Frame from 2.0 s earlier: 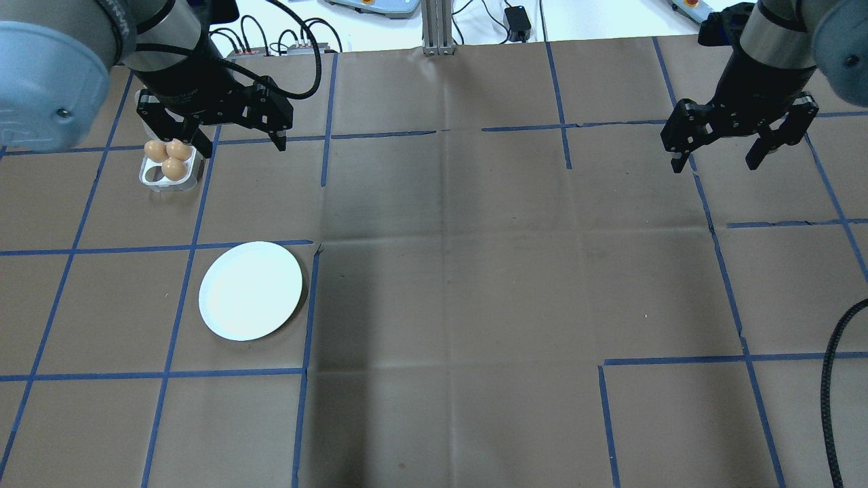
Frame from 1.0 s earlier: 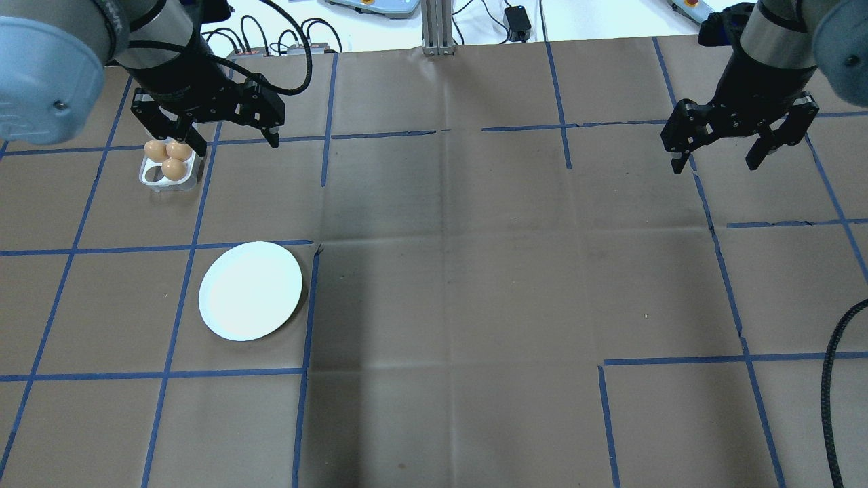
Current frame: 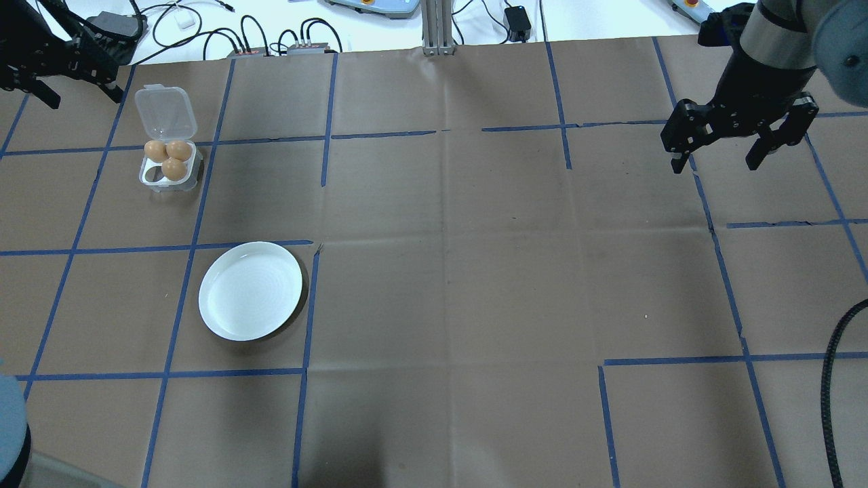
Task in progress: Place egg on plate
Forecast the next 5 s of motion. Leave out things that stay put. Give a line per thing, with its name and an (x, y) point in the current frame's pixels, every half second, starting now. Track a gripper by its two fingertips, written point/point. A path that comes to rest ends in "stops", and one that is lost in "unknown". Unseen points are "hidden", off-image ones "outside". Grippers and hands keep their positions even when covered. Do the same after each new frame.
brown egg: (174, 169) (174, 169) (174, 169) (174, 169) (174, 169) (174, 169) (172, 169) (171, 168) (167, 166) (141, 149) (147, 159)
robot's left gripper: (60, 104)/(119, 99) (80, 114)/(132, 113) (119, 141)/(164, 140) (145, 166)/(188, 166) (150, 170)/(192, 170) (155, 170)/(189, 170) (163, 172)/(185, 172) (167, 171)/(179, 171) (170, 167)/(170, 167) (142, 151)/(142, 151) (150, 158)/(150, 158)

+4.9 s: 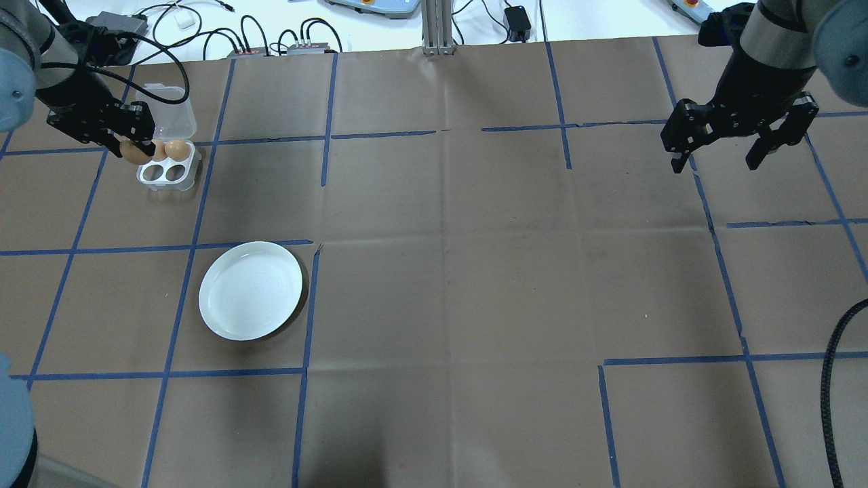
brown egg: (134, 152) (199, 192) (237, 249) (255, 269) (273, 268) (279, 276) (280, 295) (282, 300) stops
robot's left gripper: (140, 154)/(140, 154) (205, 194)/(205, 194) (242, 253)/(242, 253) (225, 272)/(274, 269) (219, 264)/(268, 260) (190, 228)/(245, 224) (137, 168)/(191, 164) (92, 124)/(142, 128) (88, 107)/(127, 125) (109, 112)/(131, 141) (133, 126)/(146, 157)

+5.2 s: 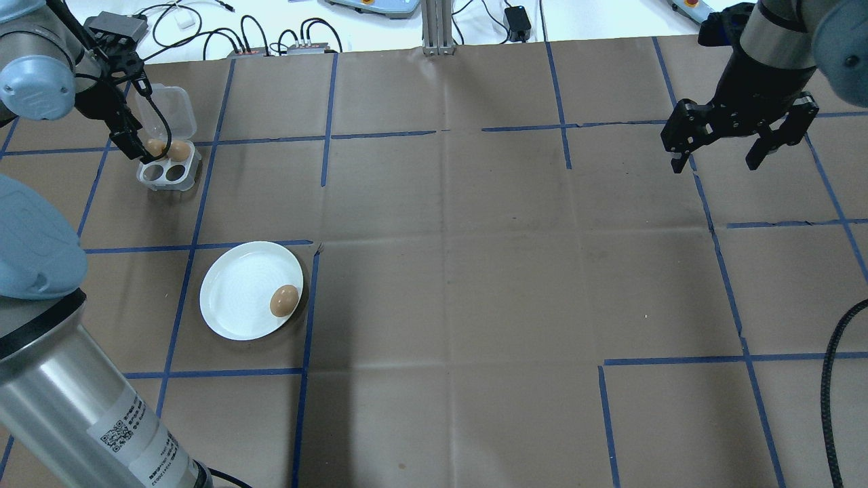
brown egg: (156, 150) (156, 150) (156, 150) (156, 150) (158, 150) (153, 144) (142, 131) (134, 134) (158, 178) (198, 234) (231, 268)
robot's left gripper: (138, 130)/(149, 160) (146, 134)/(155, 165) (150, 138)/(158, 167) (154, 142)/(161, 166) (157, 146)/(162, 162) (156, 145)/(160, 158) (139, 127)/(144, 140) (118, 119)/(124, 132) (146, 166)/(159, 177) (193, 236)/(211, 239) (225, 274)/(247, 275)

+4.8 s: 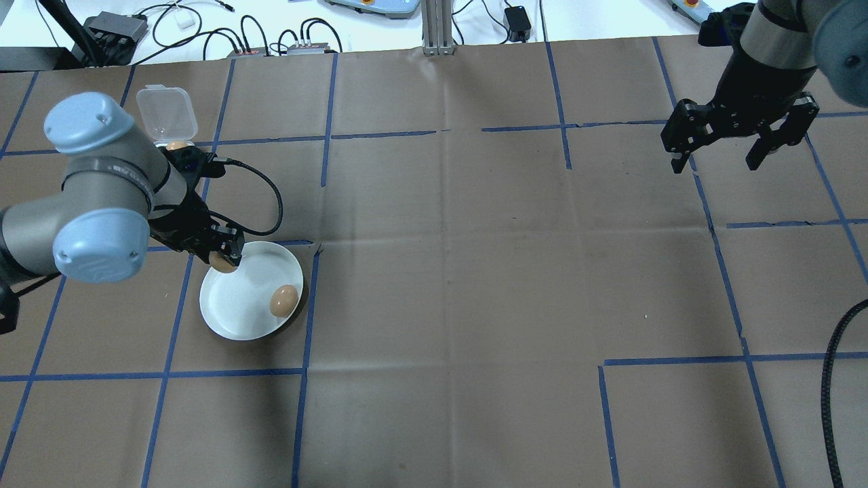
brown egg: (222, 260) (240, 277) (261, 274) (266, 264) (270, 256) stops
robot's left gripper: (215, 259)/(233, 261) (218, 277)/(264, 277) (213, 269)/(262, 268) (184, 225)/(237, 224) (155, 169)/(207, 166) (129, 109)/(178, 106) (136, 111)/(181, 110) (154, 143)/(196, 142) (144, 152)/(186, 152) (149, 154)/(186, 154) (160, 155)/(184, 155)

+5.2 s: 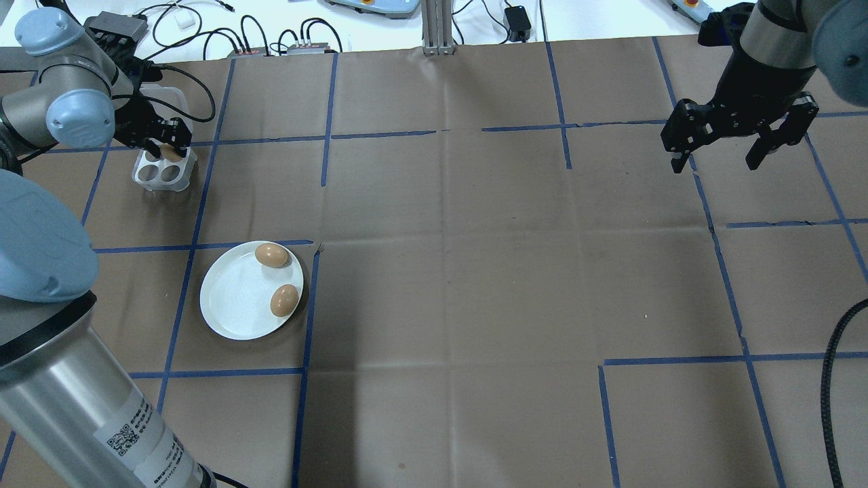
brown egg: (171, 150) (165, 145) (146, 135) (138, 142) (165, 187) (200, 251) (224, 274) (229, 284) (225, 286) (222, 283) (216, 282)
robot's left gripper: (164, 155)/(183, 155) (166, 152)/(177, 152) (145, 137)/(156, 137) (121, 136)/(135, 135) (160, 193)/(174, 191) (197, 258)/(210, 256) (216, 282)/(240, 277) (202, 281)/(252, 272) (180, 250)/(234, 241) (140, 206)/(202, 193) (149, 174)/(217, 158)

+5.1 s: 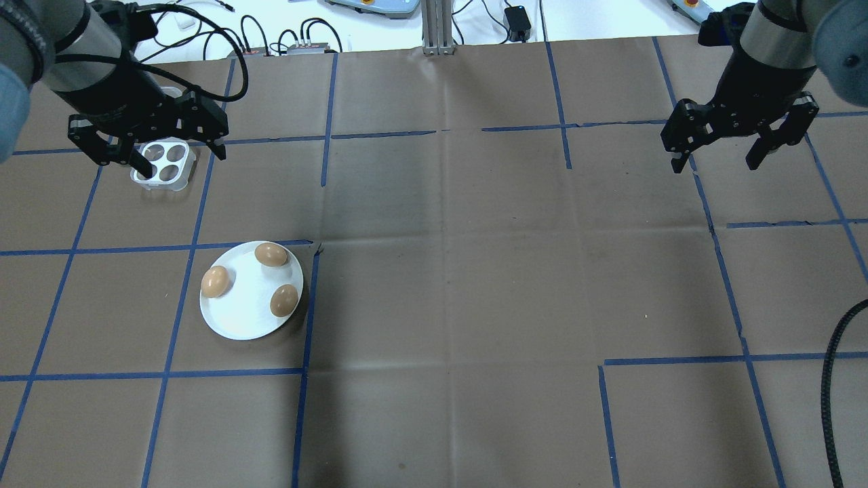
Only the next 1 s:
robot's left gripper: (153, 172)/(222, 156) (186, 161)/(257, 144) (210, 169)/(280, 152)

